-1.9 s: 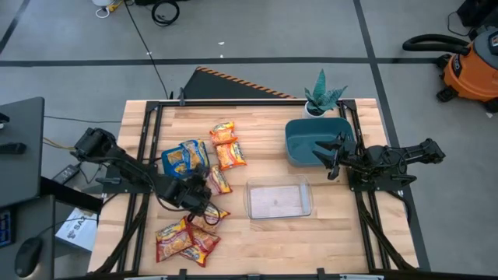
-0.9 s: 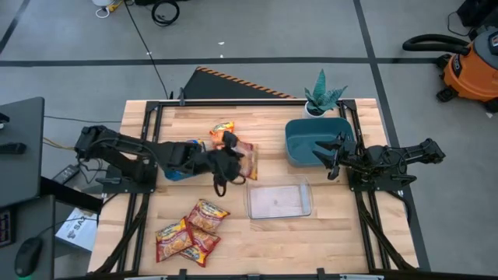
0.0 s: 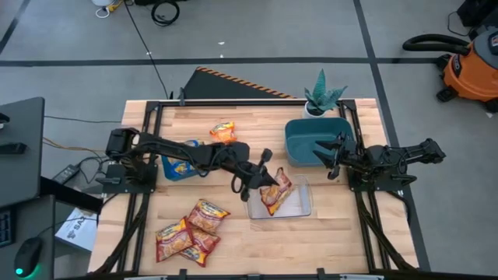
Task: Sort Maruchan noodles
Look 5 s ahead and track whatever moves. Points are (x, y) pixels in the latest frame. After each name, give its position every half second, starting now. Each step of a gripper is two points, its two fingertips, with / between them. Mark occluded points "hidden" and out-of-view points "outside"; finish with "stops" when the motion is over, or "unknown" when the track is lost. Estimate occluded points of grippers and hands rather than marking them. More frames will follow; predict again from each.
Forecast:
robot's left gripper: (279, 185)/(279, 185) (281, 185)/(281, 186) (280, 188)/(278, 191) (257, 177)/(254, 184) (212, 191)/(210, 198) (181, 206)/(179, 213) (189, 212)/(188, 220) (185, 217)/(188, 223) (183, 218)/(186, 224) (184, 219)/(185, 223) (184, 219)/(184, 219)

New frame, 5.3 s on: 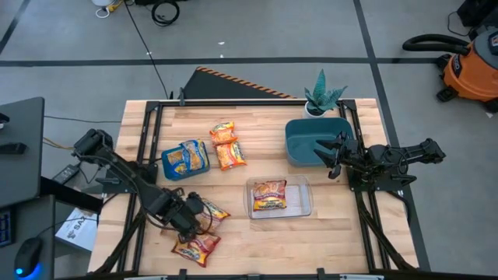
red noodle packet: (179, 227) (208, 232) (225, 217) (247, 199) (258, 204) (260, 205) (261, 205) (264, 204) stops
robot's left gripper: (191, 219)/(191, 219) (211, 217)/(211, 217) (231, 206)/(231, 206) (253, 185)/(253, 185) (263, 193)/(263, 194) (266, 193)/(266, 195) (253, 190)/(252, 199) (256, 197)/(255, 207) (268, 194)/(267, 203) (261, 193)/(260, 202) (228, 214)/(227, 223)

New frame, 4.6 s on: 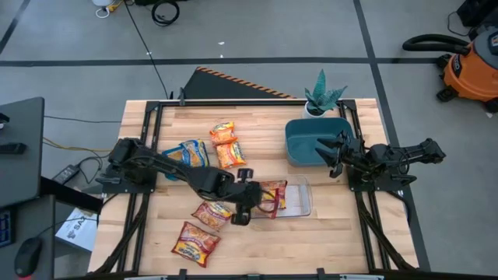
red noodle packet: (213, 213) hidden (213, 213) (213, 213) (213, 212) (212, 211) (213, 211) (217, 210) (240, 201) (257, 197) (261, 199)
robot's left gripper: (257, 195)/(256, 204) (226, 219)/(225, 228) (221, 228)/(220, 238) (219, 230)/(216, 237) (223, 225)/(218, 231) (224, 223)/(218, 227) (224, 221)/(221, 223) (226, 213)/(226, 213) (244, 188)/(244, 188) (263, 183)/(263, 183) (268, 192)/(268, 192)

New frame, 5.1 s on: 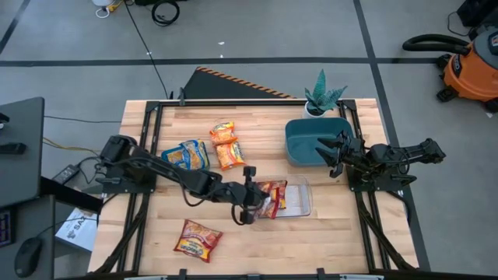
robot's left gripper: (269, 194)/(269, 195) (275, 194)/(275, 194) (278, 192)/(277, 201) (263, 191)/(262, 201) (272, 203)/(270, 213) (253, 212)/(250, 221) (227, 228)/(227, 237) (224, 233)/(222, 241) (224, 234)/(221, 241) (222, 237)/(220, 240) (223, 234)/(223, 234)

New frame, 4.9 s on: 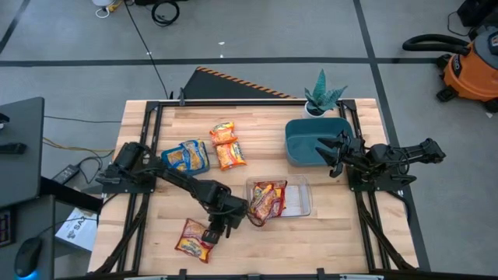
red noodle packet: (198, 240) (224, 227) (252, 210) (273, 198) (289, 194) (291, 201) (293, 196) stops
robot's left gripper: (221, 235)/(221, 235) (229, 224)/(229, 224) (254, 206)/(254, 206) (291, 175)/(291, 175) (298, 182)/(298, 182) (301, 191)/(301, 191) (299, 179)/(299, 180) (282, 164)/(281, 170) (251, 174)/(250, 180) (228, 196)/(226, 202) (219, 175)/(219, 182)

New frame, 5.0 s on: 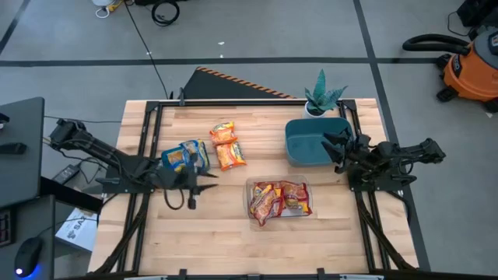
robot's left gripper: (219, 177)/(219, 184) (199, 150)/(201, 157) stops
robot's right gripper: (321, 142)/(322, 133) (328, 136)/(328, 128) (321, 132)/(322, 125) (283, 131)/(287, 124) (246, 128)/(249, 121) (235, 138)/(238, 129) (234, 142)/(236, 134) (237, 139)/(238, 136) (235, 134)/(236, 134) (236, 118)/(236, 118) (233, 133)/(234, 130)

